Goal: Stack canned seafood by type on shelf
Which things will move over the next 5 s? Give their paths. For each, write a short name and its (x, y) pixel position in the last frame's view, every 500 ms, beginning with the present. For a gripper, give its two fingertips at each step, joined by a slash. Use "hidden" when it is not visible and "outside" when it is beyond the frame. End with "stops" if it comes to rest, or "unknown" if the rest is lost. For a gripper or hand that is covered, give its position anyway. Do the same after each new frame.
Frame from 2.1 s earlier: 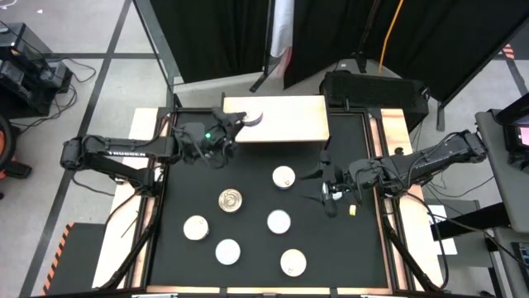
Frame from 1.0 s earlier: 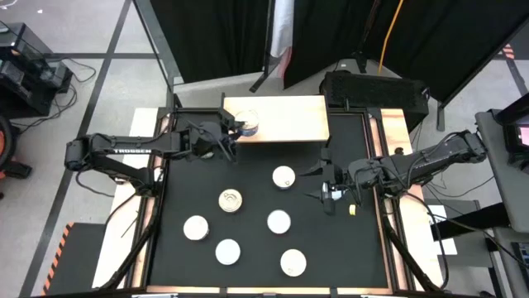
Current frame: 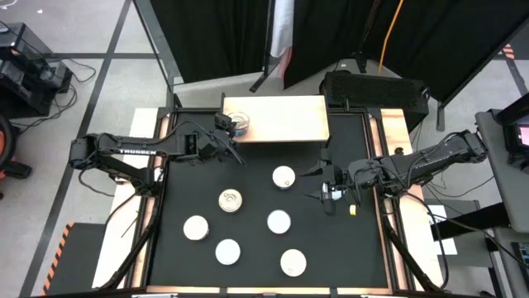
left gripper: (237, 123)/(236, 132) (238, 123)/(237, 133) (239, 125)/(238, 134) (240, 126)/(237, 138) (240, 125)/(237, 143) (239, 126)/(237, 145) (237, 136)/(235, 156) (226, 181)/(220, 203) (223, 212)/(214, 234) (232, 222)/(221, 240) (240, 232)/(229, 246)
right gripper: (298, 175)/(303, 194) (298, 175)/(303, 194) (298, 175)/(303, 194) (298, 175)/(303, 194) (298, 175)/(303, 194) (298, 175)/(303, 194) (299, 180)/(304, 198) (302, 205)/(306, 221) (302, 227)/(305, 241) (300, 242)/(300, 258) (297, 258)/(295, 275)

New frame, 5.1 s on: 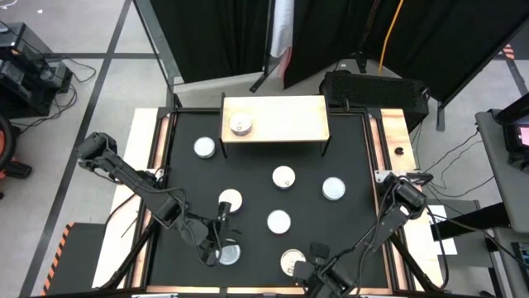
pink and blue seafood can: (293, 262) (293, 262) (293, 262) (297, 265) (300, 267) (303, 269) (303, 271) (303, 272) hidden hidden hidden
left gripper: (242, 233)/(231, 248) (244, 236)/(239, 246) (246, 240)/(241, 251) (244, 239)/(243, 253) (242, 238)/(246, 256) (242, 244)/(251, 262) (246, 233)/(248, 247) (249, 222)/(245, 232) (247, 214)/(246, 224) stops
right gripper: (297, 262)/(294, 278) (296, 257)/(293, 273) (296, 257)/(293, 274) (299, 258)/(294, 276) (302, 258)/(296, 278) (304, 259)/(298, 280) (301, 262)/(302, 280) (297, 264)/(306, 281) (293, 264)/(304, 280) (288, 262)/(299, 278) (286, 260)/(298, 277)

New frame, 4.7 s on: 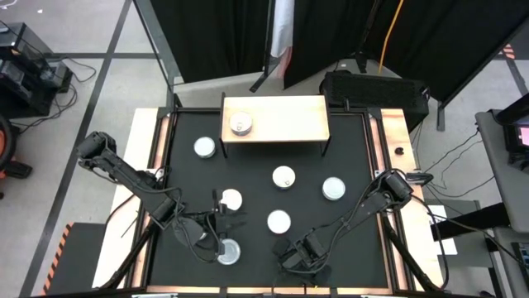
pink and blue seafood can: hidden hidden hidden (254, 215) (243, 166) (241, 148) (244, 149) (246, 148) (244, 153) (240, 158) (237, 164)
left gripper: (247, 213)/(246, 223) (246, 213)/(246, 222) (226, 211)/(227, 221) (212, 209)/(215, 218) (212, 192)/(219, 198) (218, 165)/(226, 171) (223, 160)/(228, 166) (228, 155)/(236, 158) (222, 158)/(230, 168) (212, 162)/(221, 182) (203, 166)/(212, 196)
right gripper: (287, 261)/(298, 277) (286, 260)/(298, 277) (268, 243)/(279, 253) (251, 209)/(261, 215) (240, 162)/(250, 165) (238, 145)/(249, 145) (239, 146)/(251, 146) (240, 146)/(252, 146) (239, 148)/(250, 152) (236, 150)/(248, 160) (234, 153)/(246, 168)

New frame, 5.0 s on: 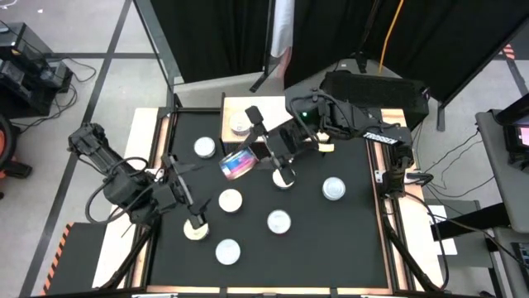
pink and blue seafood can: (237, 164) (236, 168) (236, 171) (215, 159) (189, 143) (197, 169) (201, 183) (200, 179) (207, 172) (226, 125) (234, 87)
left gripper: (203, 166)/(212, 196) (205, 167)/(215, 195) (206, 168)/(218, 194) (193, 157)/(202, 176) (177, 143)/(182, 154) (185, 164)/(188, 177) (189, 175)/(191, 188) (187, 171)/(190, 183) (185, 149)/(186, 168) (189, 141)/(193, 161) (196, 148)/(203, 168)
right gripper: (234, 153)/(246, 168) (233, 157)/(244, 172) (232, 160)/(243, 176) (236, 178)/(244, 198) (241, 199)/(246, 225) (222, 191)/(216, 213) (208, 184)/(197, 198) (207, 180)/(198, 189) (214, 175)/(206, 180) (231, 131)/(224, 132) (237, 95)/(232, 91)

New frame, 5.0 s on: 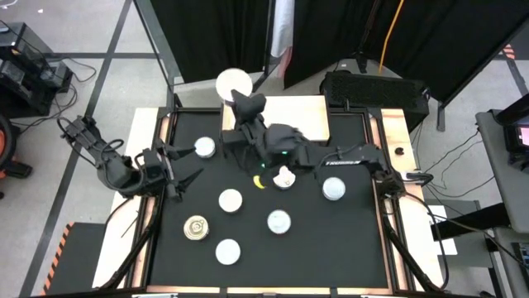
pink and blue seafood can: (234, 86) (236, 108) (237, 110) (238, 113) (238, 114) (239, 116) (240, 117) (240, 118) hidden hidden (240, 118)
left gripper: (197, 148)/(203, 169) (192, 145)/(201, 164) (188, 140)/(198, 160) (184, 136)/(194, 157) (183, 135)/(193, 156) (183, 135)/(193, 156) (183, 135)/(193, 156) (183, 135)/(193, 156) (183, 136)/(193, 157) (191, 150)/(197, 171) (198, 164)/(202, 186)
right gripper: (237, 94)/(231, 90) (240, 112)/(234, 108) (240, 114)/(234, 110) (241, 115)/(235, 112) (242, 117)/(235, 113) (242, 117)/(235, 115) (243, 118)/(236, 116) (245, 119)/(235, 117) (250, 122)/(233, 121) (258, 170)/(247, 177) (265, 218)/(261, 232)

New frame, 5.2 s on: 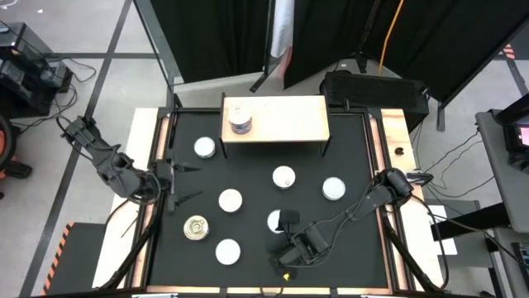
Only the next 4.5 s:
blue can with gold lid: (196, 228) (196, 228) (196, 228) (196, 228) (196, 228) (196, 228) (196, 228) (192, 230) (188, 232) (185, 233)
left gripper: (201, 169)/(203, 191) (198, 162)/(207, 178) (203, 151)/(202, 166) (202, 174)/(200, 189) (194, 207)/(191, 225) (190, 216)/(187, 233) (189, 218)/(186, 235) (186, 220)/(185, 238) (182, 223)/(183, 241) (178, 225)/(182, 243)
right gripper: (268, 233)/(266, 251) (265, 233)/(264, 251) (275, 215)/(275, 236) (279, 208)/(278, 230) (272, 210)/(273, 231) stops

